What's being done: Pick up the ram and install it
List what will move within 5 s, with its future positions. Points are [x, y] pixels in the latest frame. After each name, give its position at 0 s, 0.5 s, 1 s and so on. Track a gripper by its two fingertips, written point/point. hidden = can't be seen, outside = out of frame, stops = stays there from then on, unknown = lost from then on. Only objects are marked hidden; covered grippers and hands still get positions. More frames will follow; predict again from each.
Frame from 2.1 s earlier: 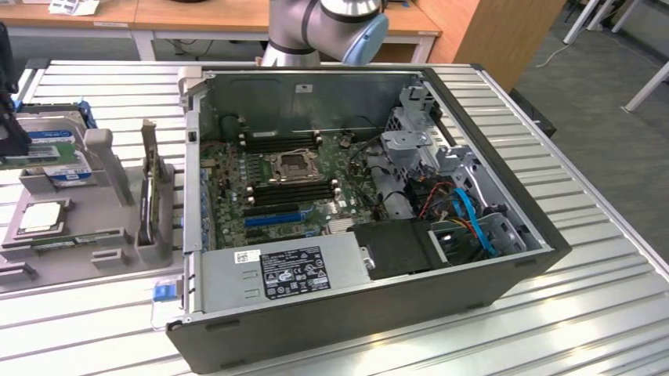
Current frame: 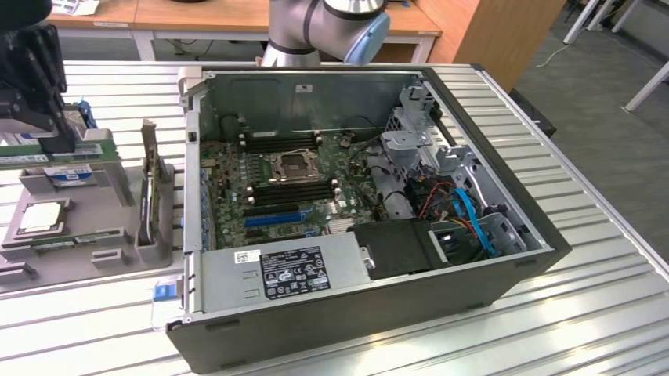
green RAM stick: [42, 156] [51, 155] [61, 155] [70, 154] [79, 153] [89, 153] [99, 152] [109, 151] [118, 151] [128, 150] [138, 150]
gripper: [76, 149]/[75, 151] [86, 149]/[86, 150] [97, 148]/[97, 149] [108, 148]/[108, 149] [118, 147]/[118, 148] [128, 146]/[128, 148] [138, 146]/[137, 147] [147, 145]/[147, 147] [156, 145]/[156, 146] [165, 144]/[165, 146] [173, 144]/[173, 145]

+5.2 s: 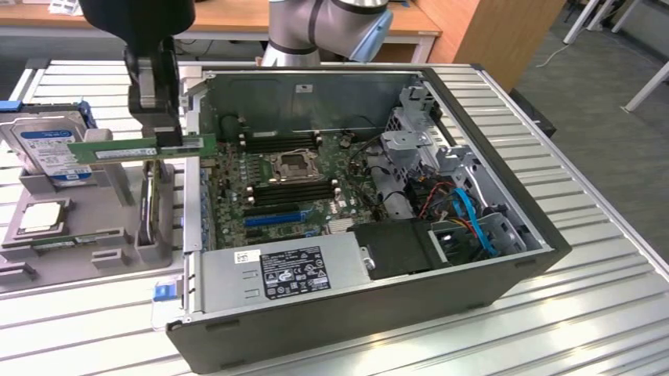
green RAM stick: [142, 149] [151, 149] [160, 148] [171, 147] [182, 147] [194, 146] [205, 145] [214, 145] [226, 144] [236, 143] [245, 143]
gripper: [176, 144]/[176, 145] [185, 143]/[185, 144] [194, 143]/[194, 144] [203, 142]/[203, 143] [213, 142]/[213, 143] [222, 141]/[222, 142] [232, 140]/[232, 142] [242, 140]/[242, 141] [252, 139]/[252, 140] [262, 139]/[262, 140] [271, 138]/[272, 139]

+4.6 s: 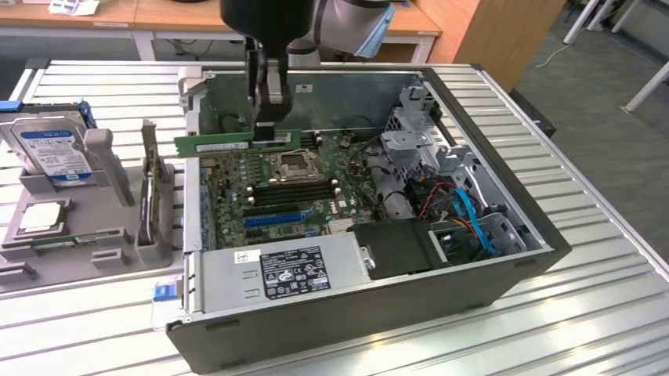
green RAM stick: [238, 143] [247, 143] [257, 142] [268, 142] [279, 141] [288, 140] [297, 139] [304, 139] [308, 139] [313, 139] [317, 139]
gripper: [264, 139]/[264, 140] [274, 138]/[274, 139] [284, 137]/[284, 138] [293, 137]/[293, 138] [303, 136]/[303, 137] [312, 136]/[312, 137] [320, 135]/[321, 136] [329, 135]/[329, 136] [336, 134]/[337, 135] stops

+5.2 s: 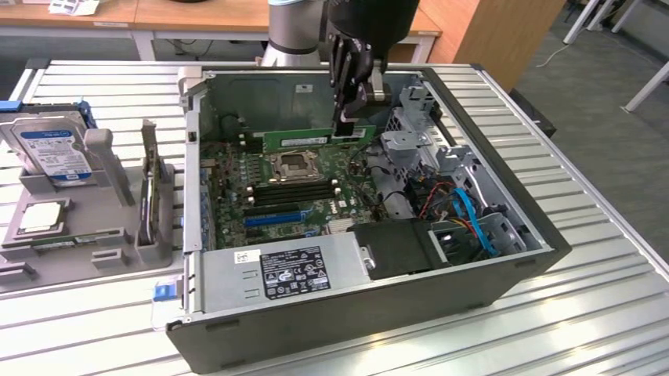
green RAM stick: [319, 139] [319, 138] [318, 137] [318, 136] [317, 134] [316, 133] [316, 131] [315, 129] [315, 127] stops
gripper: [339, 134]/[339, 135] [338, 134]/[339, 134] [338, 133]/[338, 134] [337, 132]/[338, 133] [337, 130]/[337, 131] [336, 129]/[337, 130] [335, 127]/[336, 128] [335, 125]/[335, 126] [334, 123]/[334, 124] stops

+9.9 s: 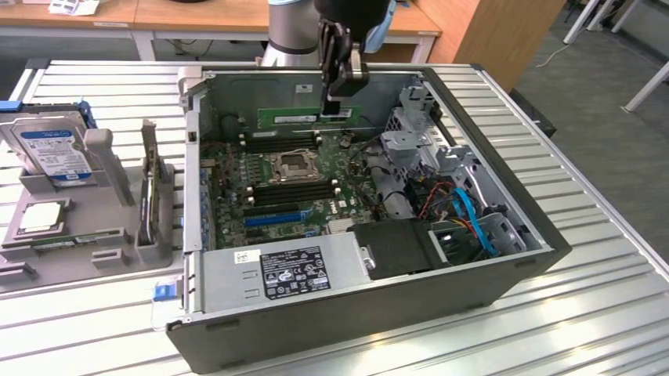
green RAM stick: [308, 118] [308, 120] [308, 122] [307, 124] [307, 126] [307, 128] [307, 130] [306, 132] [306, 135] stops
gripper: [327, 114]/[327, 115] [327, 116]/[327, 117] [326, 118]/[327, 119] [326, 120]/[326, 121] [326, 122]/[326, 123] [325, 124]/[326, 125] [325, 127]/[325, 127] [325, 129]/[325, 130] [324, 131]/[324, 132] stops

